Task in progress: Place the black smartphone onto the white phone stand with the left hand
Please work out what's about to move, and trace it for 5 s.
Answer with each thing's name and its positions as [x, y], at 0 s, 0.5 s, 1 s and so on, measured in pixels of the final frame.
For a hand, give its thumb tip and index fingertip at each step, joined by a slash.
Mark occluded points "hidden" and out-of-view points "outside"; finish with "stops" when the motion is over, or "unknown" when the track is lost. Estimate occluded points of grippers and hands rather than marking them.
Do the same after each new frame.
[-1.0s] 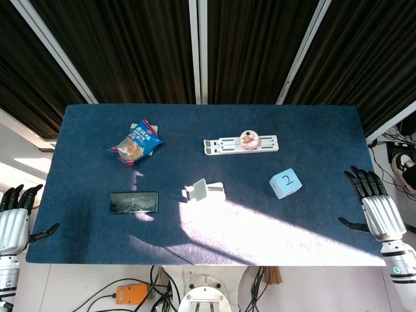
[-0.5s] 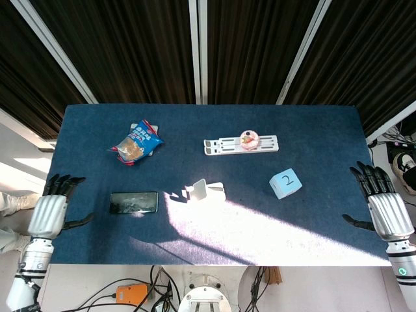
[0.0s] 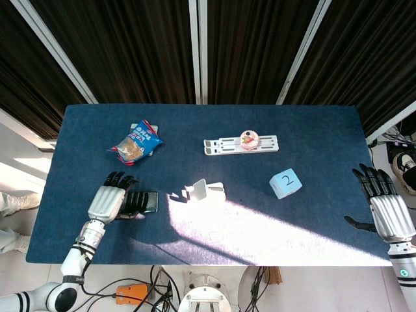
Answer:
black smartphone: [134, 202] [134, 202] [135, 201] [138, 198] [144, 192] [169, 186] [192, 184] [198, 183] [200, 185] [202, 187] [203, 187]
left robot hand: [135, 216]/[138, 181] [144, 216]/[144, 184] [147, 215]/[147, 187] [148, 212]/[148, 185] [156, 206]/[153, 177] [178, 200]/[175, 170] [203, 196]/[196, 167] [205, 196]/[201, 167] [207, 198]/[203, 169] [210, 198]/[205, 169] [208, 202]/[198, 163]
right robot hand: [344, 217]/[352, 170] [344, 217]/[353, 170] [345, 217]/[354, 170] [346, 219]/[355, 171] [347, 219]/[356, 172] [350, 221]/[360, 174] [352, 222]/[362, 174] [352, 221]/[361, 174] [352, 221]/[363, 174] [353, 222]/[363, 174] [355, 222]/[366, 175]

